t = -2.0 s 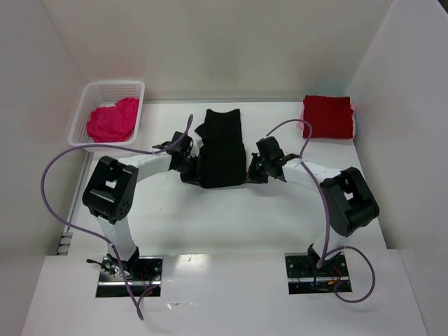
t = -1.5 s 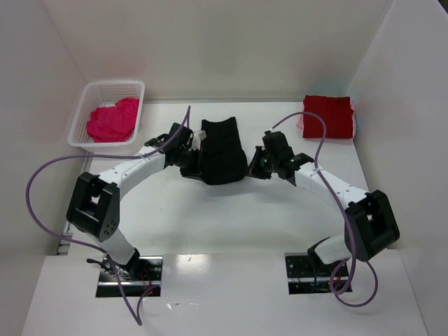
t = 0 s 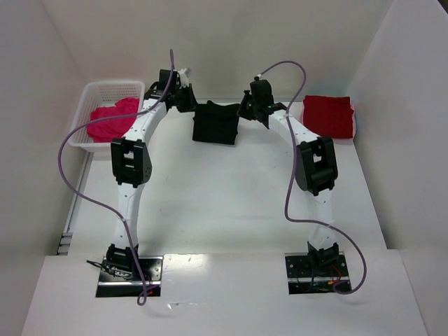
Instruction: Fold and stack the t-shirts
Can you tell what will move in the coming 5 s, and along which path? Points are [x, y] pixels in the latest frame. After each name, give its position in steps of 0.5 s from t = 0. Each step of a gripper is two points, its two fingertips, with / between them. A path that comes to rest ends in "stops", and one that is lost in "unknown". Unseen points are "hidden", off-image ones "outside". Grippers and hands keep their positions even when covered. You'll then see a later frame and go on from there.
black t-shirt: [216, 123] [216, 118] [217, 117] [217, 117] [217, 117] [216, 117] [214, 127] [214, 153] [215, 176] [215, 182] [216, 183]
robot's left gripper: [200, 110]/[200, 110] [191, 106]/[207, 103] [181, 130]/[198, 128] [183, 130]/[198, 128] [187, 131]/[198, 128] [198, 132]/[204, 131] [200, 145]/[201, 145] [204, 170]/[205, 170] [198, 199]/[201, 199] [187, 186]/[206, 186] [191, 175]/[205, 173]
robot's right gripper: [237, 113]/[237, 113] [229, 101]/[243, 106] [232, 129]/[248, 134] [224, 129]/[239, 133] [222, 126]/[233, 129] [221, 131]/[230, 133] [227, 140]/[227, 140] [230, 157]/[231, 157] [233, 184]/[237, 185] [235, 177]/[255, 181] [237, 173]/[253, 177]

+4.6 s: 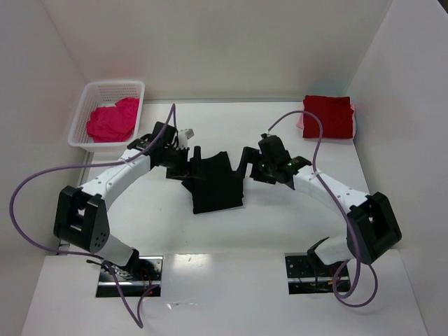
black t-shirt: [216, 183] [216, 183] [216, 183] [216, 183] [216, 182] [215, 178] [214, 168] [210, 165] [209, 155] [201, 154] [199, 153]
robot's left gripper: [187, 180]/[205, 179] [192, 175]/[206, 173] [191, 176]/[206, 173] [194, 173]/[208, 171] [201, 172]/[201, 172] [197, 162]/[197, 162] [191, 159]/[191, 159] [186, 161]/[186, 161] [184, 155]/[184, 155] [175, 146]/[175, 146] [174, 147]/[174, 147]
robot's right gripper: [236, 174]/[257, 179] [236, 172]/[252, 175] [235, 170]/[246, 172] [235, 170]/[242, 172] [238, 171]/[238, 171] [234, 155]/[234, 155] [227, 143]/[227, 143] [217, 137]/[217, 137] [209, 126]/[209, 126] [203, 121]/[203, 121] [212, 143]/[212, 143]

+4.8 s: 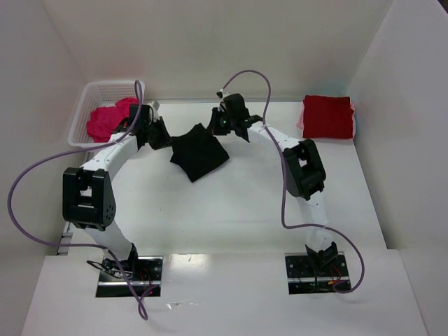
black t-shirt: [199, 152] [200, 154] [205, 164] [209, 168] stops
robot's left gripper: [175, 143]/[175, 143] [180, 156]/[180, 156] [181, 167]/[181, 167] [185, 162]/[185, 162] [186, 149]/[186, 149] [186, 150]/[187, 150] [176, 152]/[190, 148] [183, 128]/[196, 126] [206, 145]/[206, 144] [214, 154]/[214, 154] [204, 156]/[209, 154]
robot's right gripper: [206, 132]/[206, 132] [218, 143]/[218, 143] [216, 151]/[216, 151] [221, 150]/[221, 150] [223, 135]/[223, 135] [220, 136]/[220, 136] [218, 133]/[232, 135] [226, 120]/[238, 121] [222, 130]/[222, 130] [218, 140]/[218, 140] [220, 144]/[220, 144]

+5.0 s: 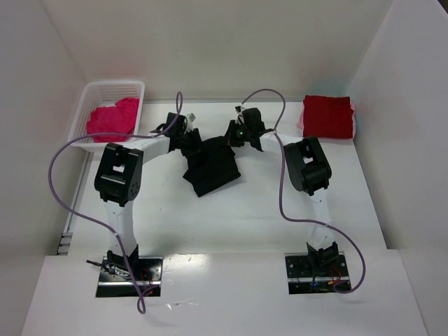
robot's left gripper: [202, 156]/[208, 154] [188, 152]/[198, 148] [180, 147]/[196, 143] [190, 143]/[203, 140] [209, 152]/[214, 151] [209, 156]/[214, 154] [209, 156]/[214, 155] [202, 150]/[214, 148] [184, 158]/[202, 156] [180, 163]/[198, 160] [175, 165]/[193, 163]
robot's right gripper: [220, 143]/[220, 143] [221, 143]/[221, 143] [224, 136]/[234, 138] [239, 137]/[240, 137] [221, 166]/[221, 166] [223, 173]/[223, 173] [227, 179]/[227, 179] [230, 143]/[230, 143] [238, 146]/[240, 146] [231, 149]/[250, 152] [230, 155]/[248, 157]

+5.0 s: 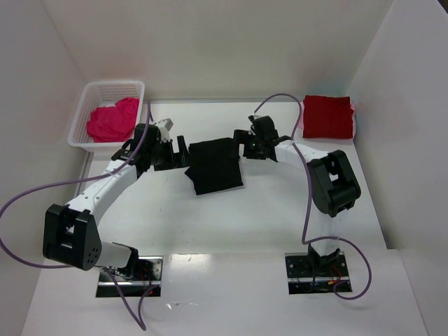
black t-shirt: [214, 166] [214, 166] [214, 166] [214, 166] [214, 167] [214, 167] [214, 167] [212, 166] [225, 158] [258, 133] [293, 118]
robot's left gripper: [175, 165]/[193, 163] [177, 166]/[195, 163] [179, 169]/[197, 166] [184, 168]/[201, 165] [187, 165]/[204, 162] [187, 166]/[204, 162] [186, 166]/[203, 163] [185, 168]/[202, 165] [179, 158]/[196, 154] stops
robot's right gripper: [230, 155]/[249, 156] [225, 159]/[240, 161] [223, 160]/[236, 163] [221, 160]/[235, 163] [221, 160]/[234, 165] [230, 163]/[246, 171] [221, 162]/[234, 170] [226, 170]/[227, 171] [237, 163]/[237, 163] [268, 131]/[268, 131] [309, 103]/[309, 103]

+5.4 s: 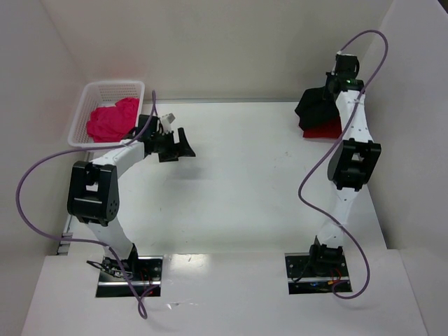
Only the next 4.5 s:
black t-shirt: [318, 108] [327, 115] [327, 117] stops
robot's left gripper: [179, 159]/[194, 155] [179, 160]/[194, 156] [179, 159]/[194, 154] [170, 128]/[187, 125] [167, 133]/[184, 130] [168, 136]/[185, 133] [166, 134]/[183, 132] [166, 136]/[184, 134] [161, 134]/[179, 133] [149, 145]/[170, 143]
robot's right gripper: [330, 97]/[330, 97] [335, 115]/[341, 116] [328, 97]/[350, 102] [322, 100]/[338, 105] [333, 124]/[342, 128] [339, 96]/[349, 102] [328, 107]/[329, 108] [325, 100]/[334, 106] [311, 74]/[333, 85] [299, 140]/[319, 151]

